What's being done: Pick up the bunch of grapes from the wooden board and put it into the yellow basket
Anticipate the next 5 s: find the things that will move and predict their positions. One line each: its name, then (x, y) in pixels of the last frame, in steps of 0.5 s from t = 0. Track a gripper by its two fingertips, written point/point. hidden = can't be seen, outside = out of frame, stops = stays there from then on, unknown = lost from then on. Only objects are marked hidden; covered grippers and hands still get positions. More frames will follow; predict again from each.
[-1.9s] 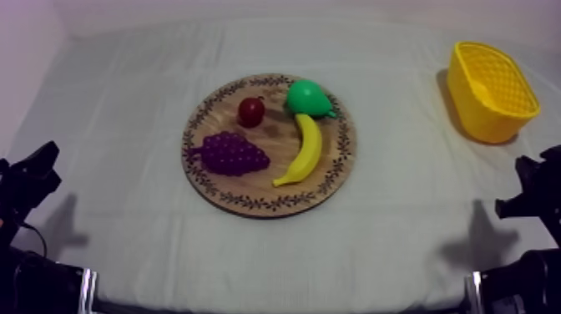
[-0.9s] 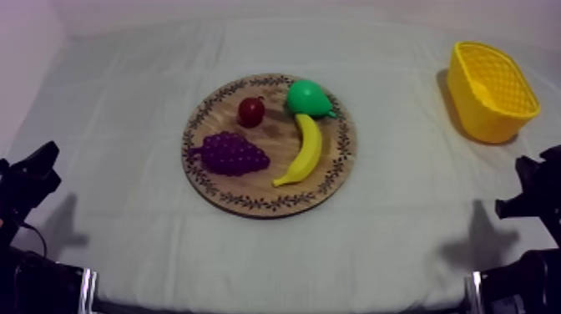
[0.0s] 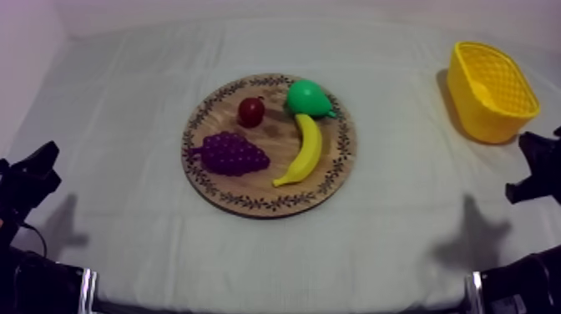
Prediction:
robot's right gripper: (528, 144)/(529, 144) (520, 75)/(524, 71) (467, 12)/(472, 7) (371, 3)/outside (310, 48)/(311, 43) (277, 78)/(279, 73) (269, 104)/(273, 92) (262, 126)/(273, 81) (247, 149)/(260, 93) (229, 163)/(242, 111) (229, 174)/(240, 125)

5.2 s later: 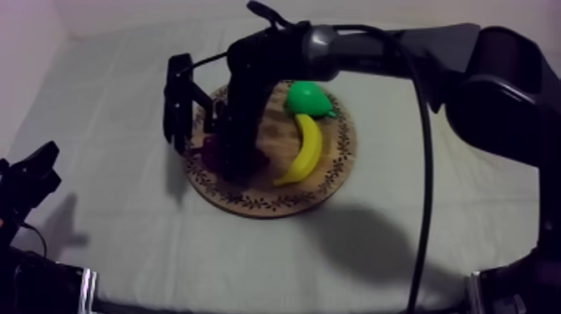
purple bunch of grapes: (231, 154) (245, 130) (299, 50) (385, 27) (478, 21) (500, 50) (496, 79) (491, 90) (486, 96) stops
robot's right gripper: (228, 172)/(236, 130) (236, 152)/(242, 116) (286, 67)/(300, 31) (380, 1)/outside (472, 1)/outside (491, 46)/(522, 46) (488, 64)/(518, 63) (480, 56)/(521, 52) (507, 53)/(545, 52) (512, 85)/(549, 80) (508, 141)/(540, 132)

